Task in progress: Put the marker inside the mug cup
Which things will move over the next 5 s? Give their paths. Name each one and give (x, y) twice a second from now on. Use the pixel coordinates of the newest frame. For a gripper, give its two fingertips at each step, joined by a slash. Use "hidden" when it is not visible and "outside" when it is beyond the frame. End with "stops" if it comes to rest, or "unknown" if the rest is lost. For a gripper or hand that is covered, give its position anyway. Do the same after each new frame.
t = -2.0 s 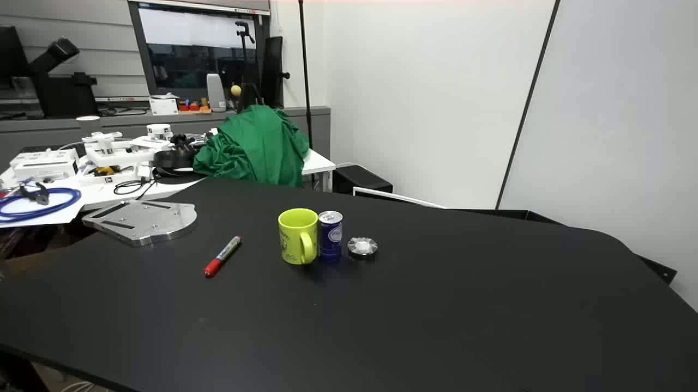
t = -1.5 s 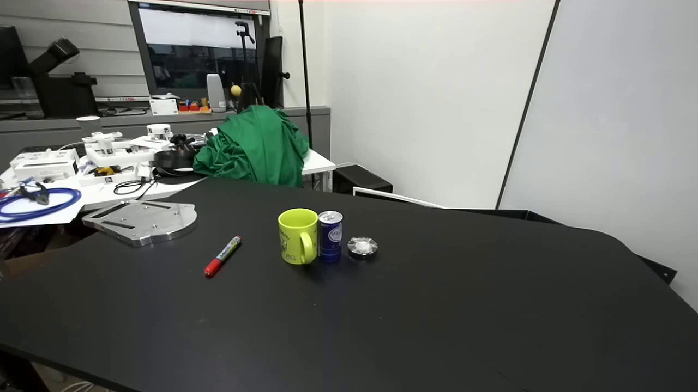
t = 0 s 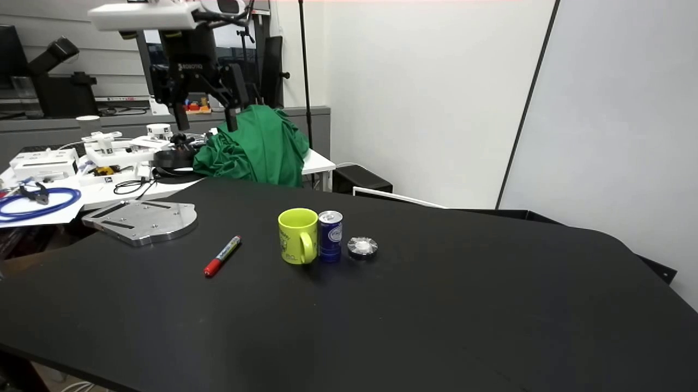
marker with red cap: (222, 256) (222, 256) (222, 256) (222, 256) (222, 256) (222, 256) (223, 256) (225, 254) (239, 220) (262, 162) (292, 163)
gripper: (232, 129)/(187, 128) (235, 163)/(194, 164) (236, 168)/(196, 169) (232, 201)/(194, 195) (235, 234)/(198, 228) (232, 267)/(196, 260) (224, 272)/(206, 269) (224, 271)/(214, 269) (233, 235)/(223, 233) (251, 166)/(242, 163) (273, 168)/(268, 163)

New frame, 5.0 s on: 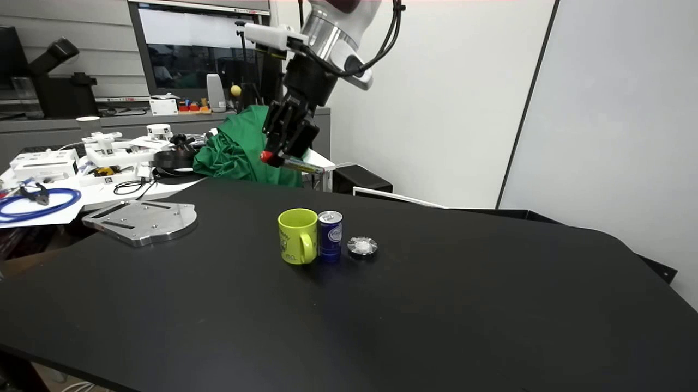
marker with red cap: (292, 163) (287, 170) (284, 174) (284, 194) (293, 230) hidden hidden hidden (294, 235) stops
gripper: (273, 168)/(268, 163) (266, 172)/(266, 165) (264, 169)/(267, 162) (262, 189)/(266, 182) (256, 214)/(264, 203) (248, 212)/(264, 190) (239, 224)/(244, 197) (282, 247)/(259, 219) (321, 239)/(284, 217) (315, 227)/(279, 206) (310, 225)/(281, 200)

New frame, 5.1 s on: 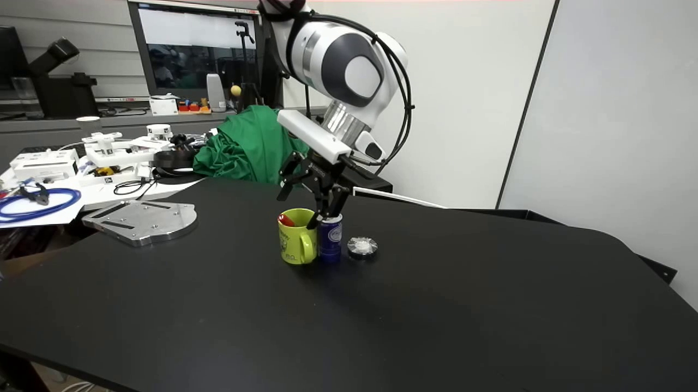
marker with red cap: (294, 235) (294, 235) (296, 236) (297, 235) (296, 227) (301, 205) (307, 183) (327, 173) (409, 213) (456, 265) (461, 318)
gripper: (310, 227)/(283, 202) (303, 238)/(279, 211) (294, 233)/(281, 217) (288, 227)/(284, 221) (281, 212)/(277, 206) (256, 159)/(252, 152) (260, 137)/(255, 131) (313, 158)/(306, 154) (400, 204)/(389, 201) (438, 260)/(428, 254) (432, 322)/(426, 312)

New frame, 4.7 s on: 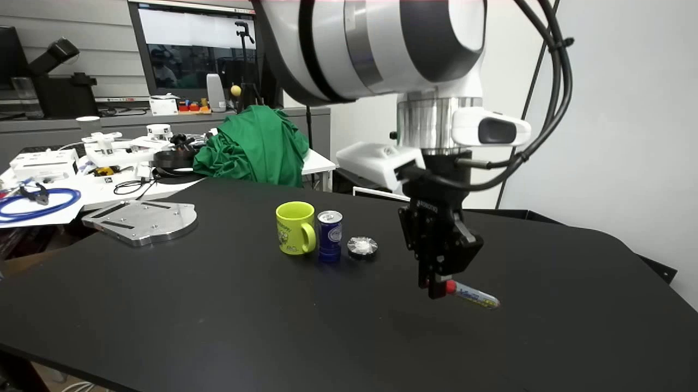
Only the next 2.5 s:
marker with red cap: (467, 293) (456, 340) (444, 374) (435, 384) hidden hidden
gripper: (439, 291)/(430, 284) (425, 341)/(420, 330) (407, 366)/(404, 355) (392, 358)/(385, 328) (384, 282)/(373, 250) (381, 274)/(370, 242)

